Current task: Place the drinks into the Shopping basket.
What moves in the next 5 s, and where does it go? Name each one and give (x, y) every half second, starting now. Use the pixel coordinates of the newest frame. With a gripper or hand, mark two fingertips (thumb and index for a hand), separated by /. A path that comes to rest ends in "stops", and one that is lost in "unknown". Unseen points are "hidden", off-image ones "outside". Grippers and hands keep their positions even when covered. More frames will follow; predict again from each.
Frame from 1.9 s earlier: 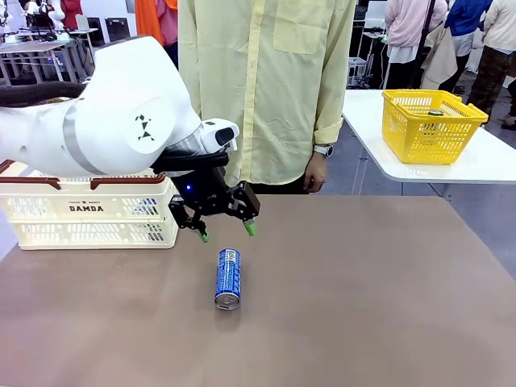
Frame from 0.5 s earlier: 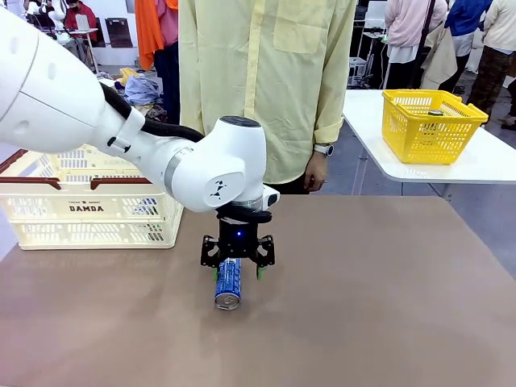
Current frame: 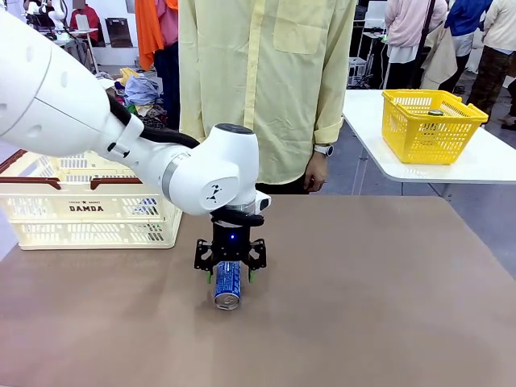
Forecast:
blue drink can: (228, 279) (228, 279) (232, 277) (225, 240) (194, 160) (138, 119) (154, 120) (136, 137) (109, 157) (97, 170) (97, 179)
human hand with wristwatch on the right: (306, 189)/(310, 192) (305, 187)/(308, 190) (303, 184)/(306, 187) (300, 181)/(304, 184) (298, 179)/(302, 182) (296, 178)/(300, 181) (295, 177)/(299, 180) (297, 178)/(301, 182) stops
robot's left gripper: (250, 282)/(212, 281) (252, 284)/(215, 283) (248, 284)/(227, 283) (244, 266)/(231, 266) (210, 146)/(199, 147) (161, 125)/(150, 128) (180, 125)/(170, 127) (152, 144)/(142, 146) (128, 165)/(118, 166) (112, 179)/(101, 181) (115, 190)/(104, 191)

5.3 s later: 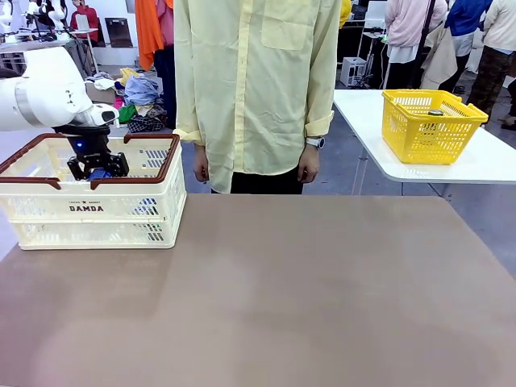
green drink can: (433, 127) (433, 127) (433, 127) (433, 127) (433, 127) (433, 127) (433, 127) (433, 127) (435, 72) (264, 185) (138, 256)
human hand on the left: (207, 180)/(202, 183) (207, 180)/(203, 183) (208, 179)/(204, 183) (211, 180)/(206, 183) (216, 181)/(211, 184) (220, 181)/(215, 184) (237, 188)/(231, 192) (251, 188)/(246, 193) (235, 188)/(230, 193) (198, 177)/(193, 180) outside
human hand with wristwatch on the right: (299, 180)/(303, 183) (299, 180)/(303, 183) (300, 180)/(304, 183) (303, 178)/(307, 182) (308, 178)/(312, 181) (312, 178)/(316, 180) (383, 104)/(393, 101) (423, 108)/(434, 107) (428, 70)/(443, 61) (263, 161)/(272, 166) (121, 239)/(129, 253)
robot's left gripper: (117, 189)/(104, 190) (124, 183)/(97, 185) (132, 170)/(103, 174) (98, 84)/(87, 112) outside outside outside stops

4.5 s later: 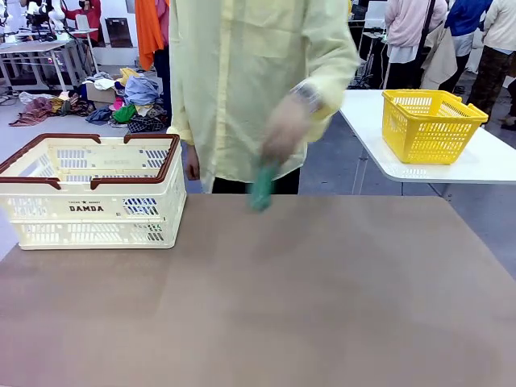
green drink can: (264, 185) (138, 256) (113, 270) stops
human hand on the left: (198, 177)/(193, 180) outside outside (206, 174)/(203, 178) (218, 181)/(214, 185) outside (216, 175)/(214, 178) (203, 176)/(200, 180) (201, 178)/(198, 181) (205, 181)/(201, 184) (207, 183)/(203, 187)
human hand with wristwatch on the right: (263, 161)/(272, 166) (121, 239)/(129, 253) (203, 200)/(211, 209) (298, 171)/(306, 175) (319, 192)/(323, 194) (318, 192)/(322, 195) (312, 187)/(316, 190) (283, 185)/(288, 189) (284, 185)/(289, 188) (289, 186)/(294, 191) (294, 188)/(299, 192)
robot's left gripper: outside outside outside outside outside (36, 162)/(9, 196) (90, 220)/(49, 234) (107, 218)/(64, 227) (136, 222)/(90, 226) (131, 247)/(86, 252) (137, 266)/(94, 270)

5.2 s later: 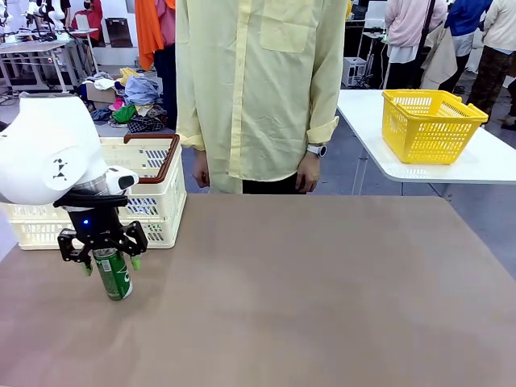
green drink can: (113, 270) (113, 270) (109, 261) (82, 203) (53, 143) (57, 156) (62, 163) (69, 171) (80, 185) (86, 200) (95, 223)
robot's left gripper: (137, 268)/(93, 272) (128, 272)/(100, 274) (126, 270)/(100, 272) (91, 216)/(63, 217) (55, 108)/(30, 112) (67, 155)/(43, 157) (71, 160)/(47, 162) (83, 172)/(61, 171) (95, 192)/(75, 191) (96, 196)/(76, 195) (100, 192)/(70, 191)

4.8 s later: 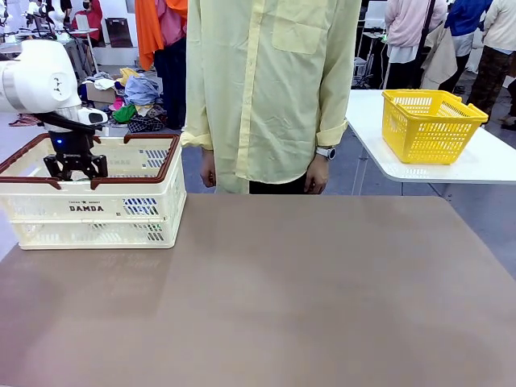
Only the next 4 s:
human hand on the left: (214, 184)/(210, 188) (213, 183)/(209, 186) (212, 182)/(208, 186) (209, 182)/(204, 186) (205, 182)/(201, 186) (195, 182)/(192, 186) outside outside outside
human hand with wristwatch on the right: (306, 191)/(310, 194) (304, 191)/(309, 194) (302, 190)/(307, 193) (298, 190)/(304, 193) (295, 190)/(300, 193) (261, 173)/(266, 177) (189, 155)/(181, 159) (172, 151)/(162, 155) (171, 148)/(161, 151)
robot's left gripper: (98, 195)/(74, 194) (100, 189)/(68, 188) (82, 137)/(54, 144) (1, 105)/(4, 141) outside outside stops

